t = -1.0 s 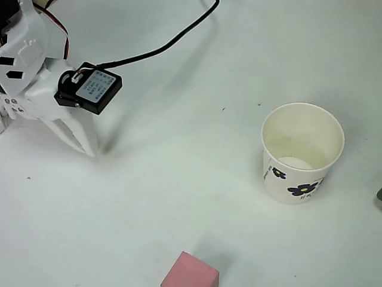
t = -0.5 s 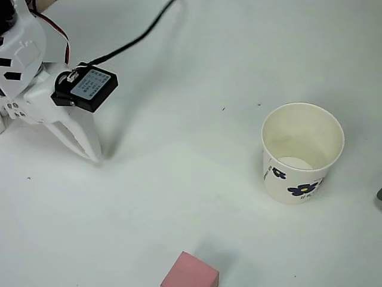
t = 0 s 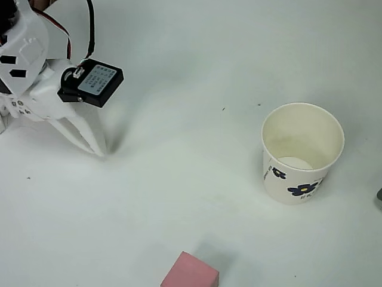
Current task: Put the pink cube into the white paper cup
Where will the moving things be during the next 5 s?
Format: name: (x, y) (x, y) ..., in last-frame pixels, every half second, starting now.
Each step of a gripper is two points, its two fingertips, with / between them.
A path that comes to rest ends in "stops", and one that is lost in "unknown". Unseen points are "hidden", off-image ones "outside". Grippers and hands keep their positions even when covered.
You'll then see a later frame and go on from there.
white robot gripper: (94, 153)/(103, 156) (101, 155)/(110, 158) (101, 152)/(112, 155) (122, 178)/(132, 182) (142, 206)/(152, 209) (147, 231)/(168, 234) (140, 248)/(182, 252) (150, 262)/(202, 267) (160, 274)/(217, 279) (158, 276)/(216, 282) (157, 280)/(215, 286)

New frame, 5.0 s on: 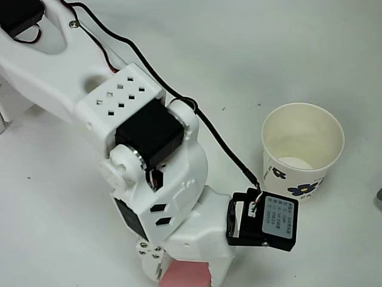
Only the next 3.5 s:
pink cube: (186, 279) (190, 261) (195, 243) (212, 213) (247, 166) (282, 118) (295, 109) (303, 108)
white robot gripper: (157, 280)/(215, 286) (163, 262)/(219, 266) (169, 243)/(223, 246) (187, 216)/(239, 213) (222, 174)/(274, 163) (257, 133)/(309, 113) (270, 124)/(322, 101) (278, 124)/(331, 98)

